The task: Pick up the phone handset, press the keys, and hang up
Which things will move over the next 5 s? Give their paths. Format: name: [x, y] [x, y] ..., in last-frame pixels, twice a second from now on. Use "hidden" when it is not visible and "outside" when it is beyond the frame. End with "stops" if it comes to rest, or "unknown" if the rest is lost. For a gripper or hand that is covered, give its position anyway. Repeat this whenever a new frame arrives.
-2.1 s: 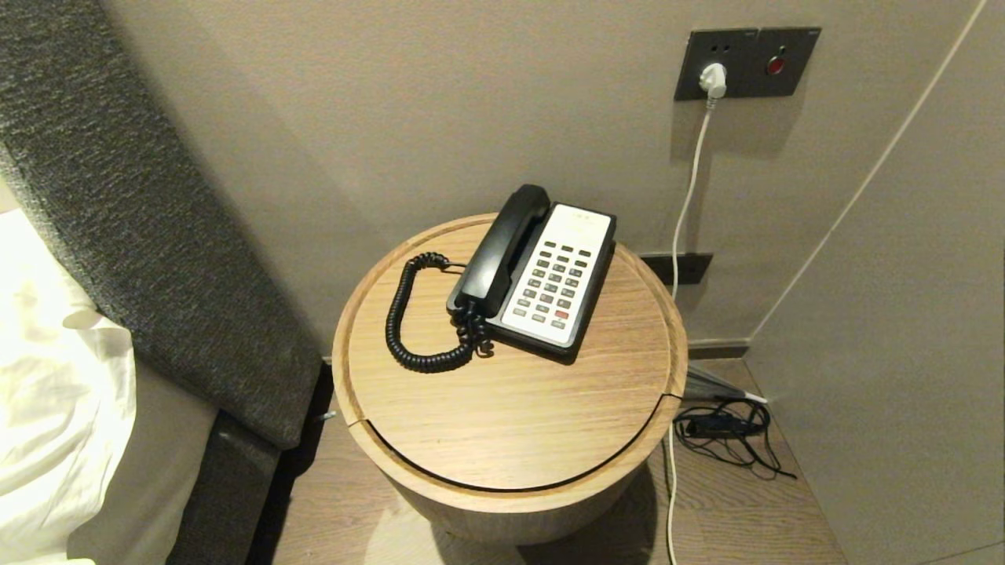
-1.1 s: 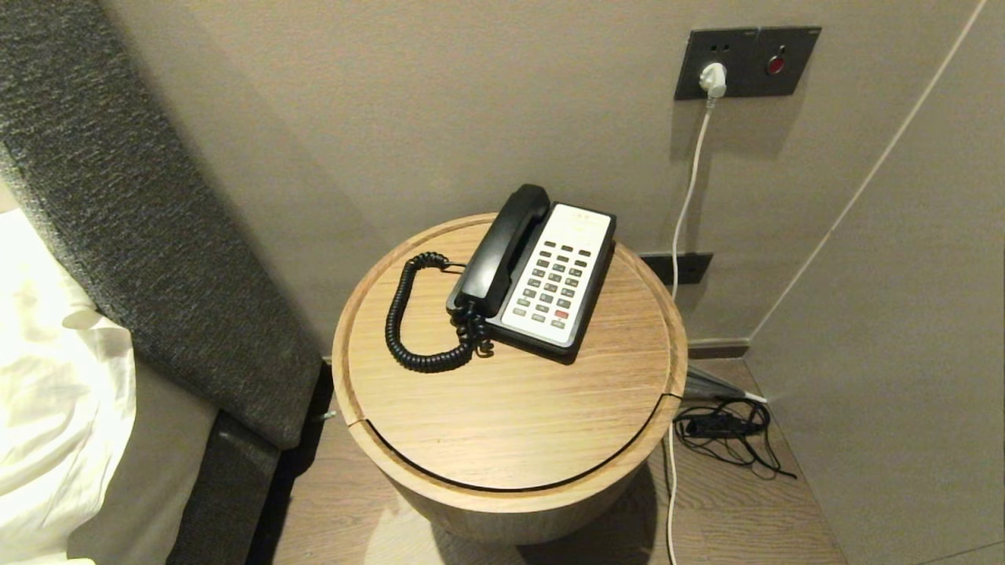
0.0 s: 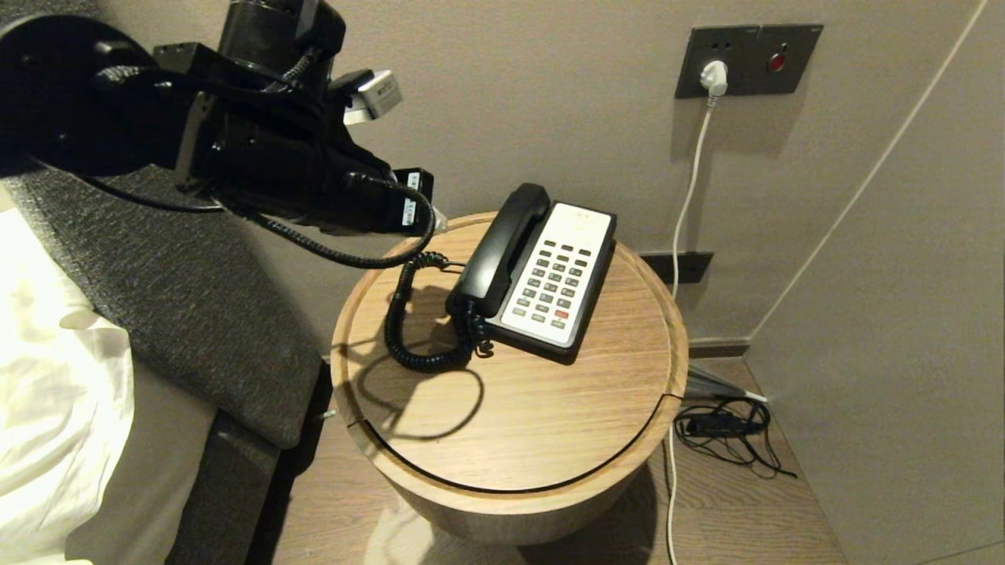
black phone handset: [498, 251] [498, 251] [498, 251] [497, 249] [496, 246] [491, 239] [442, 167] [274, 156] [88, 154] [102, 181] [129, 211]
robot's left gripper: [421, 220] [472, 209] [492, 217] [496, 229] [496, 229] [492, 220] [443, 154] [229, 90] [66, 130] [121, 146] [154, 170]
robot's right gripper: outside outside outside outside outside outside outside outside outside [763, 205] [628, 254]

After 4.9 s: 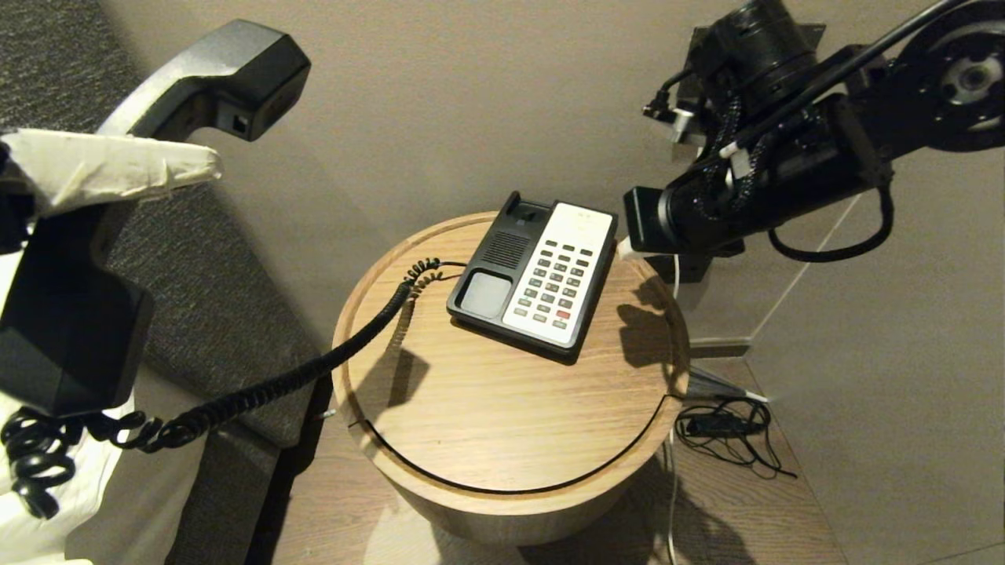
black phone handset: [129, 210] [133, 213] [133, 221] [133, 225] [132, 228] [128, 228] [133, 234] stops
robot's left gripper: [154, 175] [160, 178] [163, 187] [163, 192] [164, 196] [160, 194] [162, 200] stops
robot's right gripper: [639, 248] [591, 263] [579, 255] [590, 259] [592, 263] [592, 258] [588, 258] [585, 266] [584, 268] [584, 263] [562, 265]

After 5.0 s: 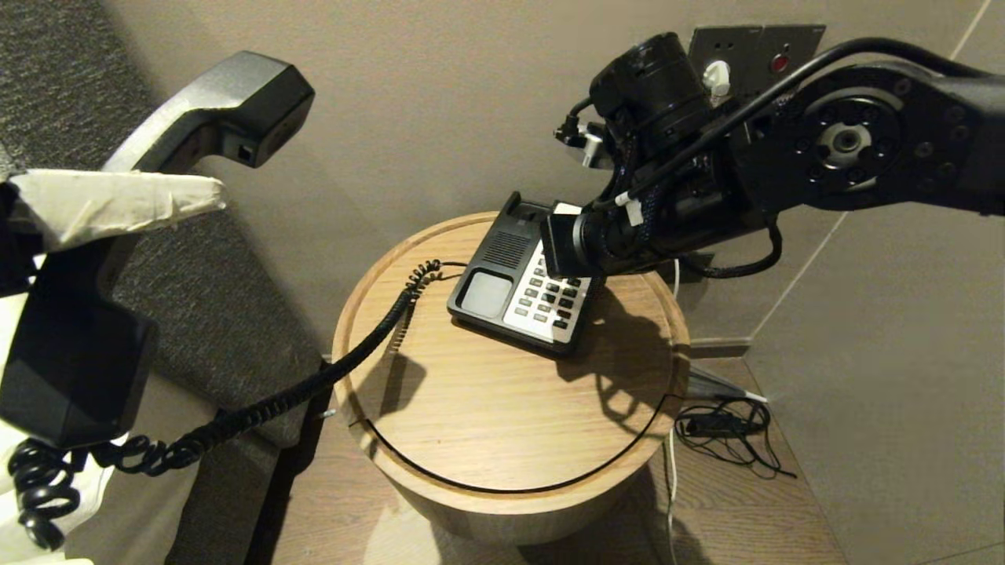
black phone handset: [130, 239] [133, 244] [140, 253] [137, 257] [132, 254] [137, 261] [141, 267] stops
robot's left gripper: [162, 204] [164, 209] [167, 216] [167, 219] [162, 216] [165, 221] [169, 227] stops
robot's right gripper: [562, 265] [557, 279] [561, 280] [561, 284] [567, 279] [583, 277] [576, 296] [571, 310] stops

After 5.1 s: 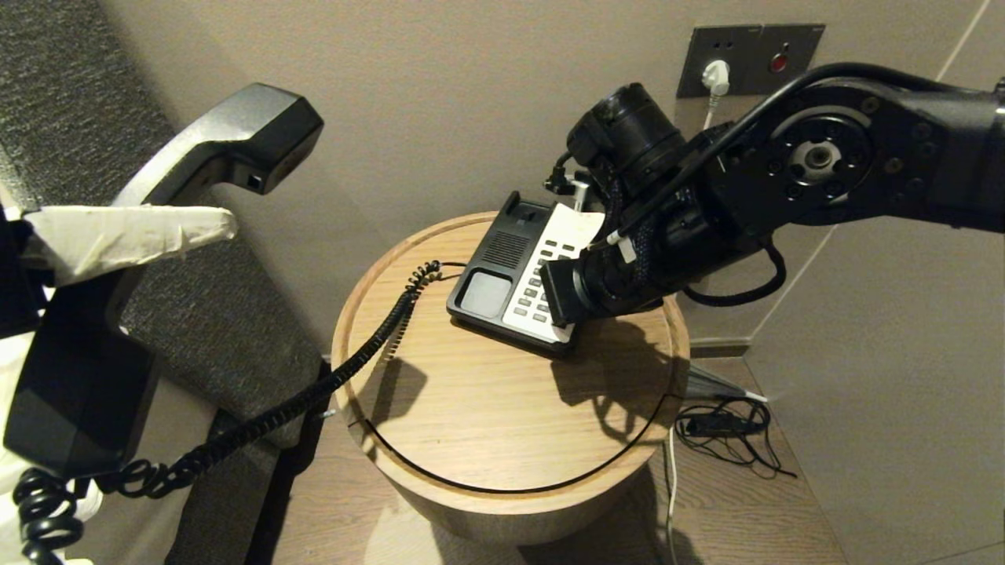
black phone handset: [140, 272] [135, 270] [135, 270] [135, 271] [135, 272] [139, 280] [168, 290] [305, 275] [432, 259] [471, 243] [485, 234]
robot's left gripper: [169, 232] [165, 230] [165, 230] [164, 230] [164, 232] [167, 235] [180, 259] [290, 257] [436, 246] [466, 229] [479, 213]
robot's right gripper: [568, 312] [570, 311] [569, 317] [569, 319] [576, 313] [575, 312] [607, 282] [885, 188] outside stops

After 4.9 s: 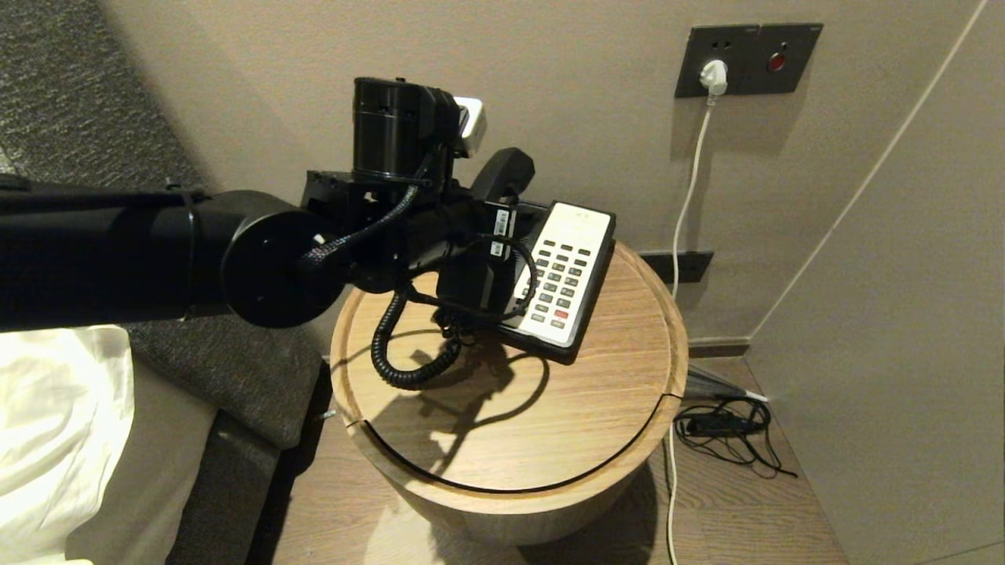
black phone handset: [484, 234] [492, 236] [496, 240] [495, 249] stops
robot's left gripper: [477, 214] [487, 217] [490, 226] [488, 235] [493, 233] [495, 233] [492, 220] [445, 197] [286, 223] [210, 278] [222, 315]
robot's right gripper: outside outside outside outside outside outside outside outside outside [855, 271] [630, 301]

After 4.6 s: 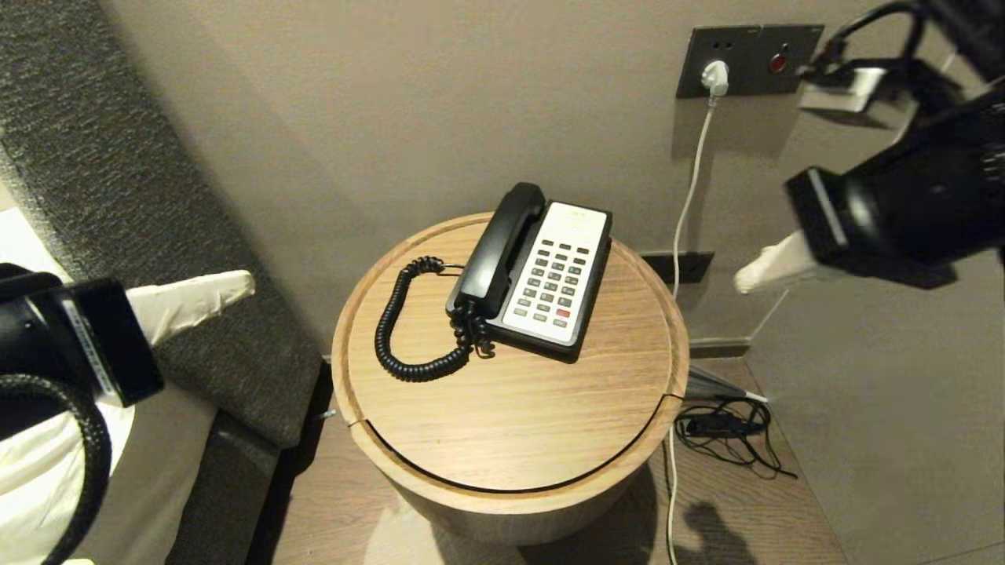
robot's left gripper: [214, 291] [225, 318] [231, 326] [233, 330] [234, 336] [236, 343] [235, 344] stops
robot's right gripper: [779, 276] [621, 304] [578, 288] [584, 312] [580, 312] [572, 313] [570, 316] [570, 318] [570, 319] [574, 314] [589, 299]

